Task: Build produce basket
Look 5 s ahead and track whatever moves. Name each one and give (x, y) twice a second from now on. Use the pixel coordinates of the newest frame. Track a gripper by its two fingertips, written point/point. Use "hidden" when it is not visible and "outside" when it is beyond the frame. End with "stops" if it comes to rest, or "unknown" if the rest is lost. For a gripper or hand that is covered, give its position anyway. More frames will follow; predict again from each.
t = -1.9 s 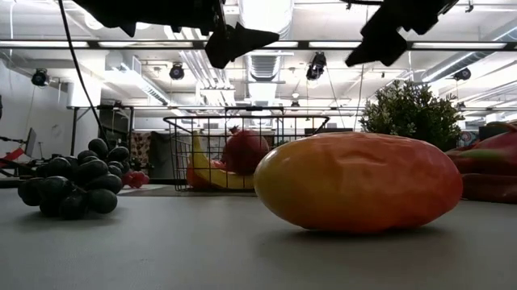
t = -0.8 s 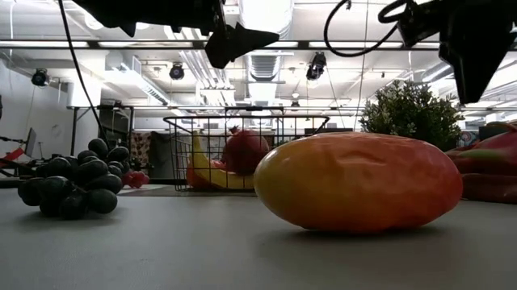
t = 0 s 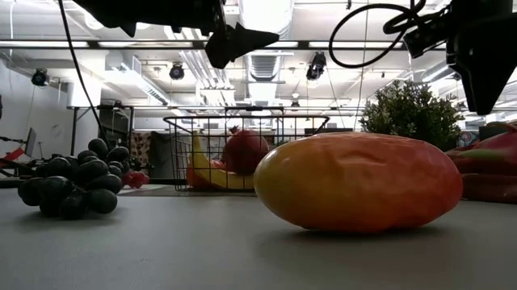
pink dragon fruit: (502, 157) (502, 157) (503, 157) (508, 159) (511, 159) (514, 160) (514, 160) (514, 160) (487, 142) (387, 81) (304, 88)
robot's left gripper: (277, 35)/outside (275, 23)/outside (267, 9)/outside (266, 4)/outside (266, 4)/outside (265, 3)/outside (265, 3)/outside (265, 2)/outside (265, 3)/outside outside outside
robot's right gripper: (485, 113)/(478, 109) (486, 125)/(487, 117) (474, 139)/(477, 128) (475, 175)/(469, 155) (467, 162)/(467, 161) (448, 129)/(449, 128) (463, 161)/(465, 145) (465, 179)/(465, 168) (442, 142)/(442, 142) (332, 42)/(332, 42) (287, 43)/(287, 43)

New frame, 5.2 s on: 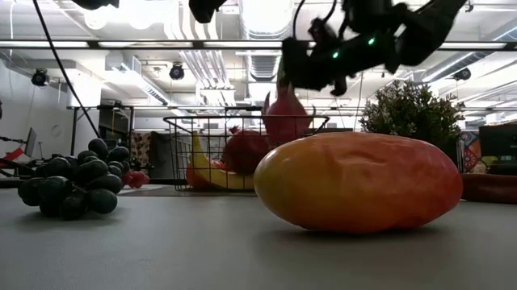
pink dragon fruit: (287, 115) (283, 130) (279, 131) (284, 132) (289, 132) stops
robot's left gripper: outside outside outside outside (229, 45)/(244, 16) (153, 104)/(173, 102) (116, 160)/(123, 167) (115, 166)/(120, 178) (113, 169)/(117, 176) (114, 166)/(117, 170) (130, 123)/(133, 124)
robot's right gripper: (283, 78)/(283, 79) (286, 93)/(286, 93) (282, 94)/(293, 96) (292, 73)/(309, 77) (309, 35)/(321, 40) (317, 15)/(325, 22) (308, 36)/(317, 41) (308, 37)/(316, 42) (309, 40)/(317, 43) stops

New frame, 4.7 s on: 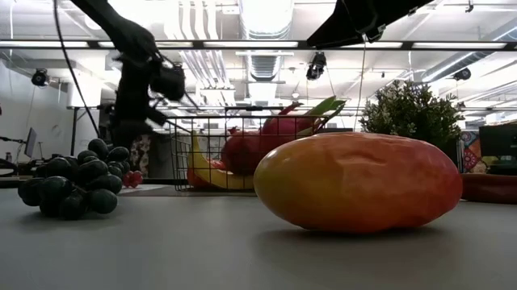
red grape bunch: (127, 179) (127, 179) (127, 179) (127, 179) (127, 179) (125, 177) (139, 149) (178, 87) (222, 49) (232, 97) (230, 123)
robot's left gripper: (117, 155)/(119, 158) (138, 99)/(141, 99) (127, 135)/(129, 135) (112, 156)/(115, 165) (113, 173)/(114, 182) (111, 178)/(112, 179) (123, 144)/(123, 144) (174, 73)/(174, 73) (212, 29)/(212, 29) (238, 83)/(238, 83) (217, 108)/(217, 108)
robot's right gripper: (310, 42)/(317, 45) (310, 42)/(317, 45) (310, 44)/(317, 47) (310, 44)/(318, 48) (309, 43)/(318, 48) (312, 50)/(320, 53) (314, 54)/(321, 55) (313, 53)/(320, 53) (314, 56)/(320, 56) (326, 75)/(329, 71) (327, 77)/(330, 74)

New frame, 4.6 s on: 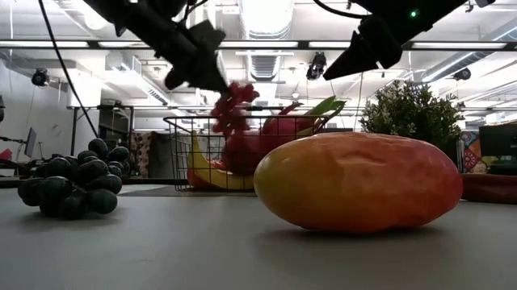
red grape bunch: (233, 111) (230, 126) (227, 140) (225, 155) stops
orange-red mango: (358, 183) (358, 183) (358, 183) (358, 183) (358, 183) (358, 183) (353, 173) (331, 126) (309, 79) (302, 32) (296, 5)
robot's left gripper: (230, 92)/(230, 92) (217, 114)/(217, 114) (214, 125)/(220, 126) (229, 92)/(235, 90) (253, 32)/(256, 23) outside outside outside outside outside outside
robot's right gripper: (326, 75)/(329, 71) (329, 79)/(332, 76) (330, 81)/(333, 77) (339, 64)/(336, 71) (346, 69)/(335, 81) (384, 84)/(344, 105) (416, 153)/(352, 160) (397, 177)/(357, 174) (334, 100)/(317, 98) (320, 4)/(313, 20) outside/(304, 14)

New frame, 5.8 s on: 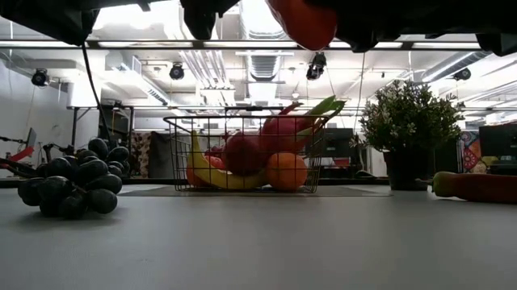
orange-red mango: (296, 6) (275, 27) (234, 70) (215, 111) (214, 126) (213, 132) (209, 135) stops
robot's left gripper: outside outside (225, 34)/(235, 29) (214, 91)/(224, 89) (214, 103)/(225, 104) (215, 107)/(231, 107) (213, 83)/(230, 77) (221, 24)/(229, 3) (222, 19)/outside (222, 16)/outside (222, 14)/outside
robot's right gripper: (306, 1)/(303, 19) outside/(306, 6) outside/(323, 14) (320, 5)/(324, 30) (320, 9)/(324, 33) (320, 10)/(324, 33) (321, 13)/(324, 33) (322, 14)/(319, 43) (443, 98)/(453, 112) (476, 143)/(485, 141) (456, 168)/(466, 169)

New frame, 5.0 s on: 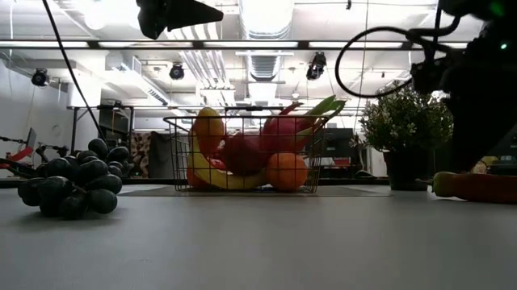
long red pepper: (491, 188) (491, 188) (416, 125) (335, 57) (278, 16) (270, 27) (261, 38) (249, 46) (235, 52) (227, 85) (228, 131)
robot's left gripper: (222, 14)/outside (219, 21)/outside outside (185, 1)/outside outside stops
robot's right gripper: (457, 166)/(467, 167) (462, 195)/(469, 193) (428, 178)/(431, 179) outside/(303, 8) (247, 2)/(251, 11) (244, 15)/(248, 23) (243, 19)/(247, 27) (242, 22)/(247, 29) (226, 28)/(231, 34) (223, 73)/(230, 74) (215, 92)/(234, 95)

